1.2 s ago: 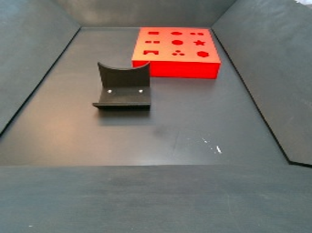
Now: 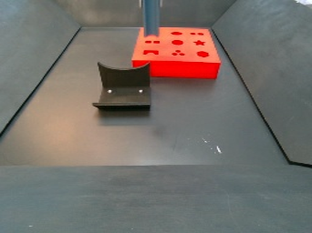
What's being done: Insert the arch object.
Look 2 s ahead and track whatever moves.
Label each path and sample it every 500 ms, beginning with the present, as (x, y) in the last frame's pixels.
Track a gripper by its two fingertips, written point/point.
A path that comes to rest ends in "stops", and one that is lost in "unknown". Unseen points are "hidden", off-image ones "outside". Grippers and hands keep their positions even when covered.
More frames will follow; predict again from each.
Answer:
blue arch peg: (151, 14) (151, 22) (152, 27) (152, 31) (152, 33)
robot gripper: (141, 8)/(161, 7) (141, 17)/(161, 16) (142, 22)/(161, 22) (142, 26)/(161, 26) (142, 28)/(161, 28)

